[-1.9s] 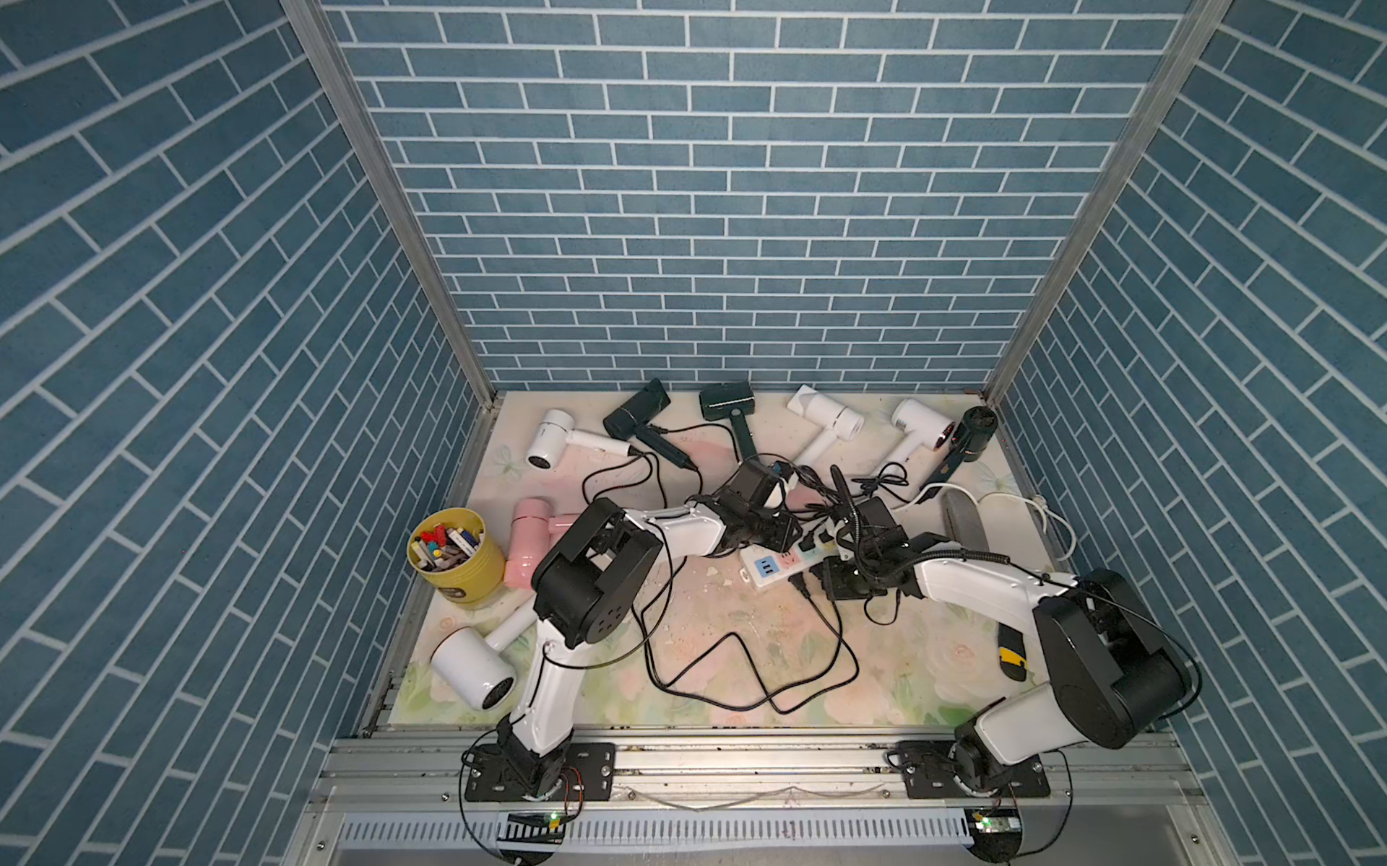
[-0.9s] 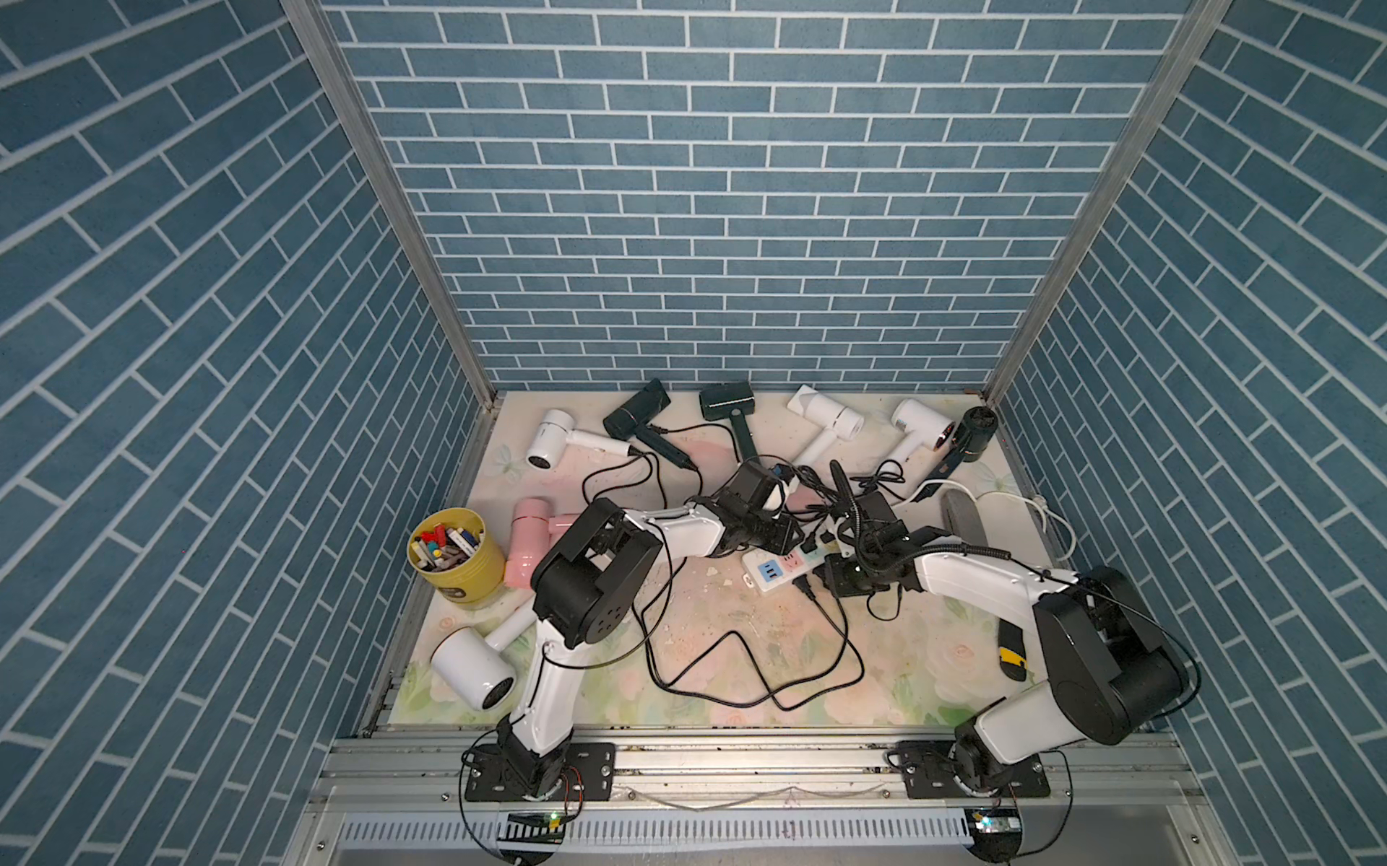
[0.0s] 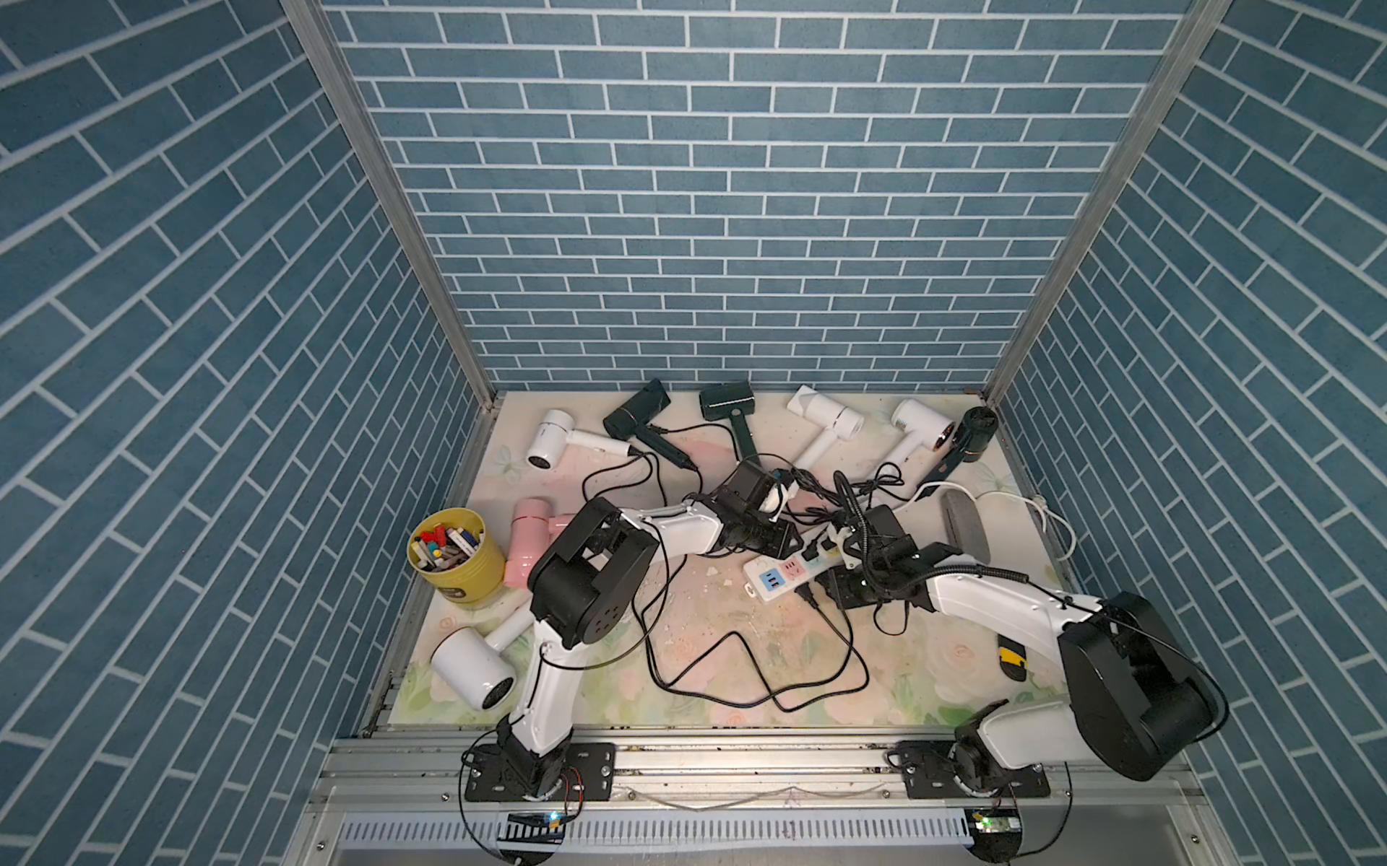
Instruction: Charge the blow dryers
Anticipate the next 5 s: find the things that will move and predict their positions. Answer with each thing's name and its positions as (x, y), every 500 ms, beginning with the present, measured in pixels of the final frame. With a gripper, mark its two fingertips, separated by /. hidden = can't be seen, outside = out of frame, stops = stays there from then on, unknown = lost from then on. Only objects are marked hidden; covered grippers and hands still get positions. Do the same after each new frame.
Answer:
left gripper: (789, 556)/(802, 541) (788, 555)/(801, 540) (787, 554)/(800, 539) (785, 554)/(798, 539) (784, 554)/(798, 539) (784, 554)/(798, 539) (784, 554)/(798, 539) (781, 549)/(792, 533) (759, 527)/(766, 505) (725, 524)/(729, 487) (673, 534)/(674, 499)

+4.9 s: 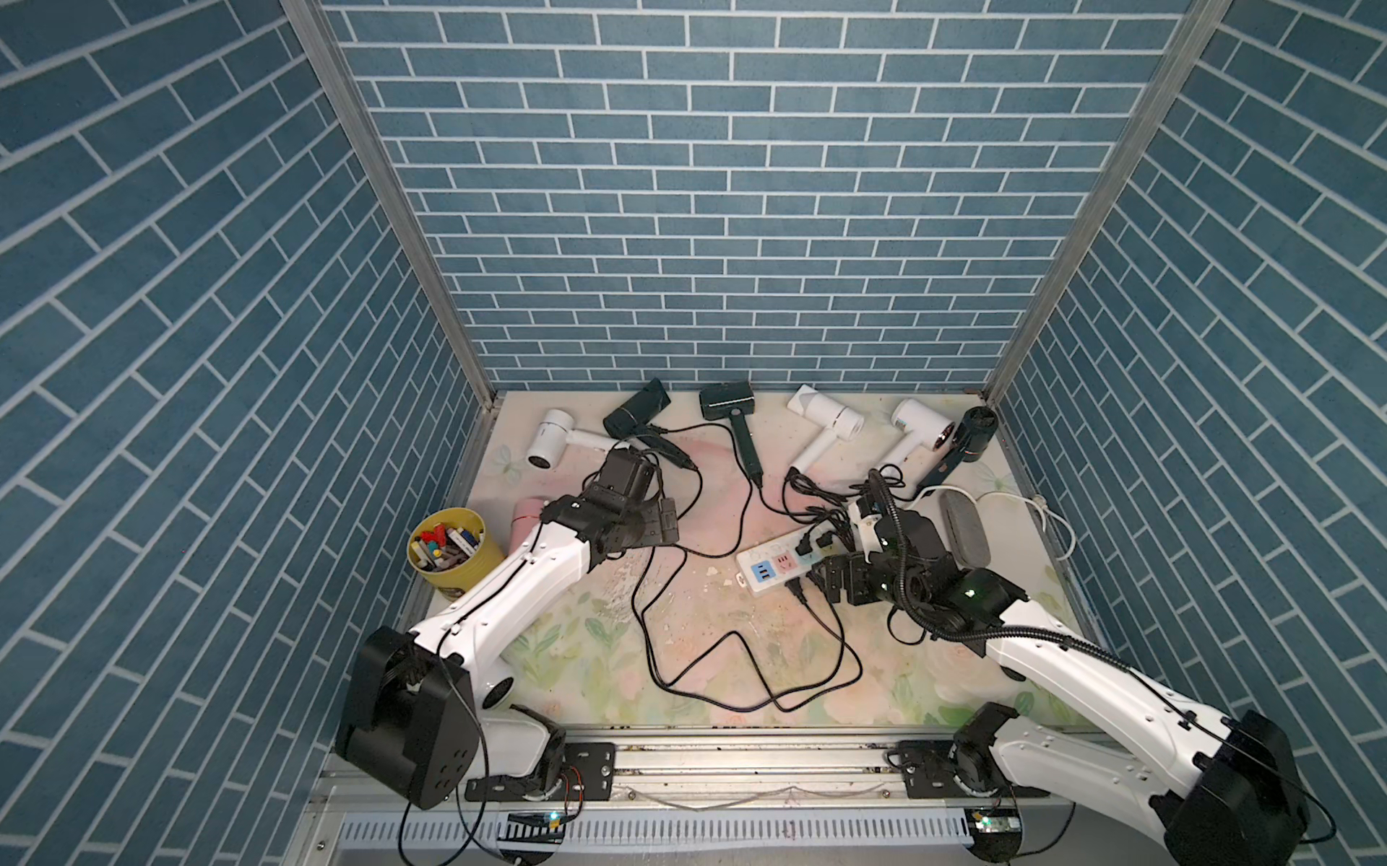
left gripper: (676, 541)/(674, 502) (660, 507)/(674, 485) (632, 494)/(663, 478) (619, 509)/(656, 489) (621, 515)/(658, 496) (629, 517)/(664, 496) (636, 523)/(667, 504) (637, 524)/(668, 507) (640, 527)/(669, 510) (639, 524)/(668, 507) (636, 514)/(665, 499)

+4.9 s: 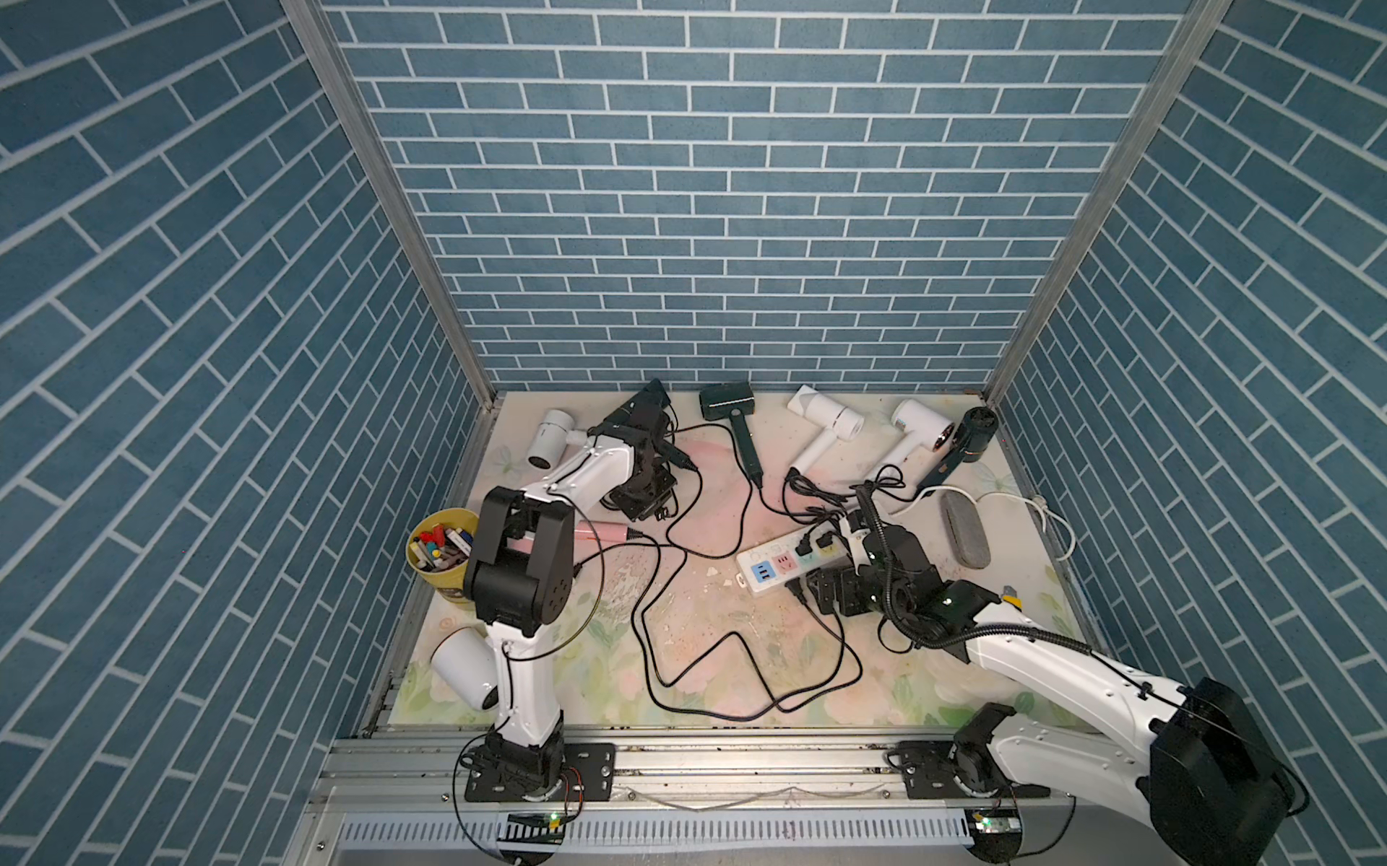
black plug: (644, 509) (662, 520) (670, 535) (670, 535) (670, 535) (671, 535) (677, 532) (703, 540) (750, 573) (792, 605) (798, 602)
left gripper: (637, 520)/(665, 502) (626, 513)/(656, 492) (626, 517)/(648, 493) (627, 521)/(637, 498) (620, 526)/(621, 501) (619, 528)/(617, 503) (623, 527)/(619, 504) (625, 526)/(618, 502) (653, 545)/(650, 519) (725, 594)/(733, 566) (757, 607)/(768, 588)
right gripper: (819, 613)/(813, 576) (828, 612)/(820, 575) (802, 597)/(790, 565) (751, 574)/(736, 548) (697, 552)/(684, 531) (677, 544)/(664, 525) (683, 542)/(669, 523) (709, 549)/(692, 531) (759, 585)/(739, 565) (803, 620)/(782, 599) (808, 617)/(789, 595)

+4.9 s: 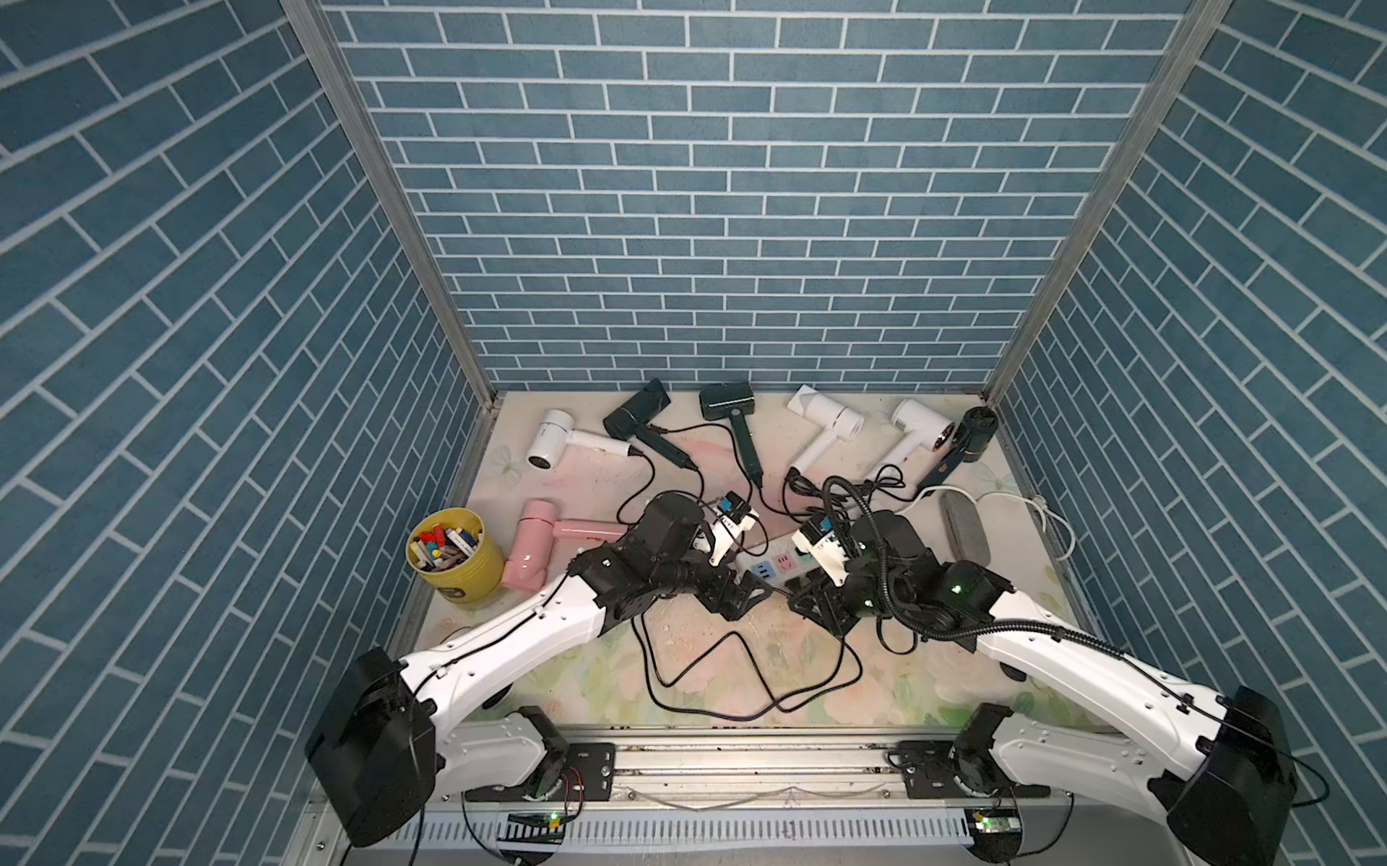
black plug: (798, 602) (798, 602) (801, 601) (804, 599) (808, 598) (815, 582) stops
left gripper: (756, 606)/(767, 587) (762, 608)/(773, 592) (760, 615)/(771, 598) (756, 624)/(768, 603) (752, 632)/(765, 608) (762, 638)/(774, 612) (775, 646)/(786, 620) (779, 647)/(792, 621) stops
right gripper: (808, 617)/(789, 595) (808, 617)/(789, 595) (812, 616)/(794, 594) (817, 616)/(800, 593) (821, 615)/(806, 591) (842, 596)/(831, 568) (836, 582)/(823, 560) (823, 581)/(812, 559) stops

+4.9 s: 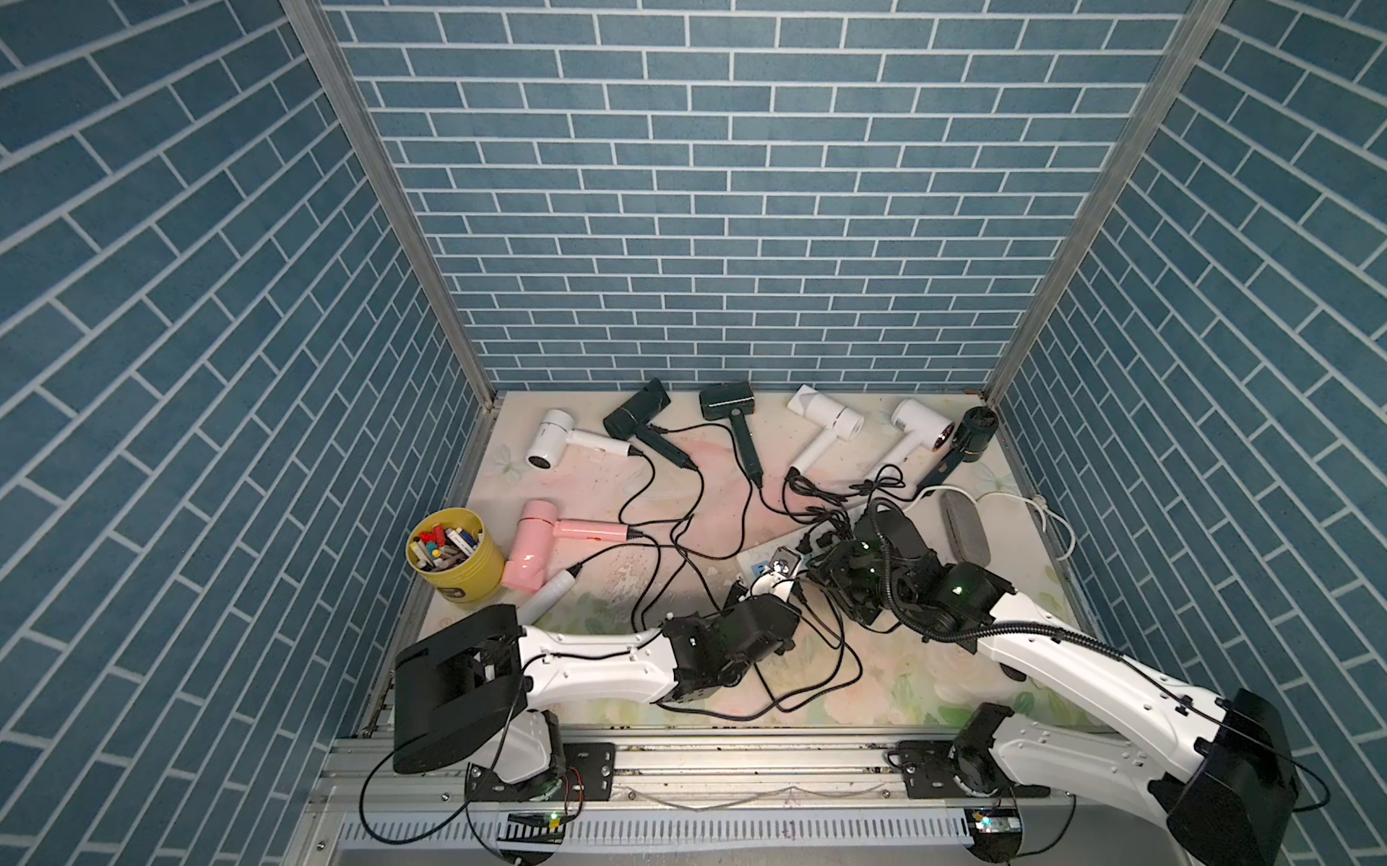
left gripper: (784, 643)/(798, 617) (789, 646)/(801, 620) (788, 642)/(801, 616) (772, 604)/(784, 578) (772, 589)/(783, 566) stops
right gripper: (815, 582)/(806, 561) (816, 577)/(807, 556) (821, 579)/(812, 556) (829, 606)/(817, 578) (826, 620)/(812, 591) (813, 625)/(798, 598) (811, 624)/(794, 598) (811, 624)/(795, 595) (821, 627)/(805, 598) (817, 627)/(799, 597) (807, 624)/(790, 594)

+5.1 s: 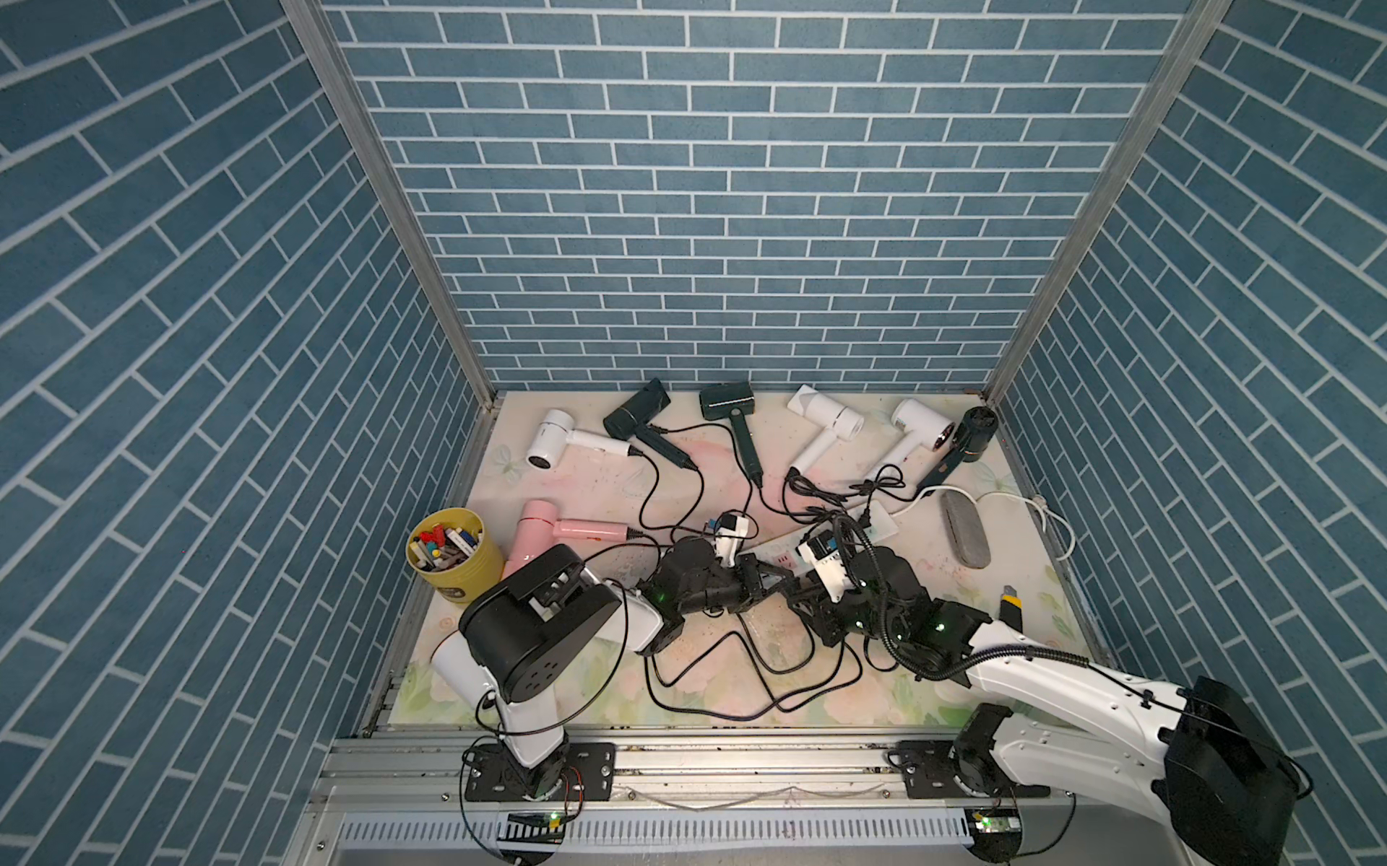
white power strip: (815, 548) (815, 548) (815, 548) (815, 548) (815, 548) (815, 548) (806, 550) (797, 551) (788, 552) stops
black plug: (815, 580) (815, 580) (815, 580) (815, 580) (815, 580) (815, 580) (806, 582) (797, 584) stops
left gripper: (780, 587)/(787, 572) (780, 587)/(787, 572) (769, 582)/(780, 563) (763, 582)/(775, 554) (765, 595)/(789, 572) (763, 600)/(789, 582) (750, 602)/(774, 582) (737, 589)/(760, 570) (727, 571)/(749, 554) (730, 537)/(746, 520) (738, 542)/(753, 523)
right gripper: (806, 624)/(789, 593) (804, 625)/(787, 595) (845, 632)/(834, 600) (854, 629)/(845, 593) (852, 624)/(841, 591) (847, 619)/(839, 587) (839, 611)/(828, 582) (831, 607)/(819, 581) (825, 603)/(812, 580) stops

